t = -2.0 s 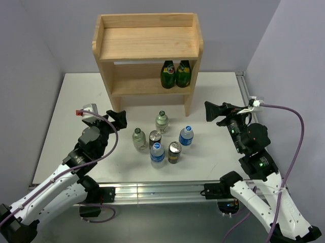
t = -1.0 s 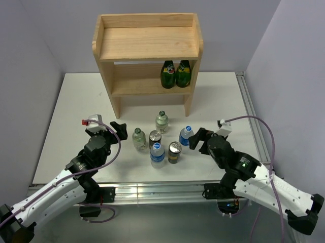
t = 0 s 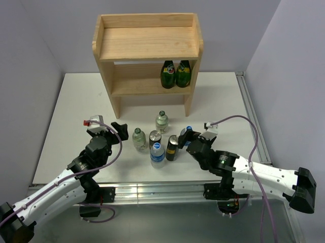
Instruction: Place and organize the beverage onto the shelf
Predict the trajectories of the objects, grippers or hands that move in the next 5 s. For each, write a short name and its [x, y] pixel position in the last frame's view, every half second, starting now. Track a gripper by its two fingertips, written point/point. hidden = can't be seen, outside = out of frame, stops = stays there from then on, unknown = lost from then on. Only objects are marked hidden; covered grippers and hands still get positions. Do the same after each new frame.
blue-label plastic bottle: [186, 140] [186, 140] [186, 140] [186, 140] [187, 139] [188, 139] [189, 138] [190, 135] [191, 129] [196, 119] [198, 72]
robot's right gripper: [180, 137]/[197, 140] [178, 138]/[195, 141] [181, 139]/[197, 140] [180, 139]/[197, 141] [180, 136]/[197, 139] [180, 140]/[196, 144] [181, 140]/[197, 144] [182, 134]/[199, 138] [184, 129]/[195, 132] [185, 123]/[198, 125] [185, 77]/[201, 79]

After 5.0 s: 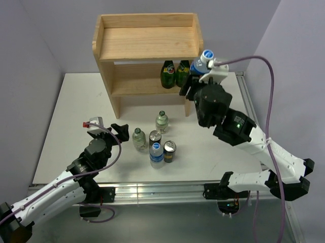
blue-label plastic bottle: [199, 72] [181, 32] [188, 24] [190, 24] [190, 23] [190, 23] [192, 26] stops
black and yellow can: [169, 152] [169, 152] [169, 152] [169, 152] [169, 152] [169, 152] [169, 152] [169, 152] [169, 152] [169, 156] [172, 159]
robot's right gripper: [185, 77]/[201, 79] [174, 43]/[192, 41] [182, 31]/[199, 30] [182, 32]/[198, 32] [181, 27]/[204, 29] [180, 28]/[203, 31] [184, 31]/[207, 33] [184, 47]/[207, 49] [175, 118]/[195, 117] [168, 148]/[185, 147] [161, 156]/[178, 155]

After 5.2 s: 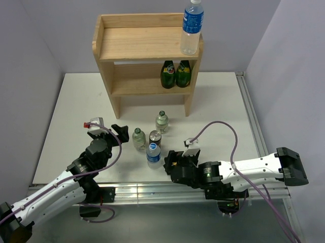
black and yellow can: [175, 161] hidden [179, 158] [178, 155] [181, 152] [184, 151] [183, 151] [183, 150] [183, 148] [182, 147] [172, 128]
robot's right gripper: [166, 158]/[183, 156] [174, 157]/[192, 157] [173, 156]/[191, 155] [168, 149]/[185, 146] [178, 150]/[195, 152] [183, 148]/[200, 153] [180, 144]/[196, 150] [176, 143]/[192, 149] [182, 140]/[192, 144] [181, 140]/[192, 144] [175, 119]/[188, 120]

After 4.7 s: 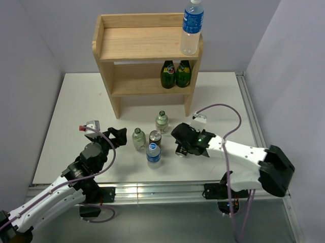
black and yellow can: [183, 146] [167, 120] [150, 95] [140, 81] [143, 77] [141, 72] [135, 74] [131, 74] [127, 73] [123, 75] [122, 76]
robot's left gripper: [110, 131]/[125, 128] [108, 131]/[124, 127] [104, 127]/[120, 122] [102, 126]/[118, 122] stops
robot's right gripper: [181, 137]/[192, 141] [169, 114]/[183, 112] [143, 99]/[156, 93] [132, 84]/[147, 79] [136, 78]/[150, 75] [132, 69]/[146, 66] [126, 71]/[139, 67] [123, 71]/[136, 67] [119, 71]/[131, 67] [115, 73]/[129, 68] [111, 77]/[129, 69]

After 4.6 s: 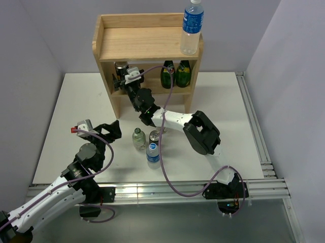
robot's left gripper: [101, 125]/[117, 120] [101, 125]/[117, 120] [101, 125]/[117, 120] [101, 125]/[117, 120] [101, 125]/[118, 121] [112, 126]/[128, 124] [121, 136]/[132, 140] [133, 147]/[144, 151] [139, 152]/[152, 158] [138, 153]/[153, 158] [139, 153]/[155, 158]
robot's right gripper: [112, 75]/[130, 68] [111, 77]/[129, 70] [110, 78]/[128, 70] [111, 82]/[130, 73] [116, 92]/[136, 82] [143, 110]/[166, 100] [169, 117]/[190, 111] [173, 122]/[193, 117] [179, 124]/[199, 120] [185, 123]/[204, 121] [187, 124]/[206, 123]

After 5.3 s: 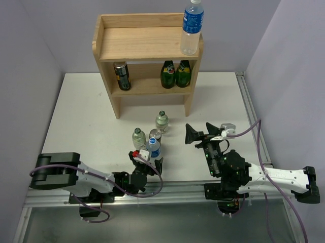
blue-label plastic bottle: [153, 151] [154, 151] [153, 151] [156, 148] [157, 99] [161, 34] [162, 29] [163, 25] [166, 23] [170, 21] [169, 21]
robot's left gripper: [146, 152]/[163, 157] [149, 148]/[165, 153] [151, 145]/[163, 148] [152, 145]/[164, 149] [154, 90]/[169, 95] [159, 31]/[174, 37] [161, 27]/[174, 32] [164, 23]/[176, 27] [165, 23]/[178, 27] [165, 32]/[181, 38] [164, 35]/[180, 41]
robot's right gripper: [187, 124]/[206, 122] [189, 124]/[208, 123] [188, 126]/[207, 124] [190, 126]/[208, 125] [188, 126]/[207, 124] [192, 125]/[210, 124] [193, 126]/[211, 125] [190, 128]/[208, 126] stops

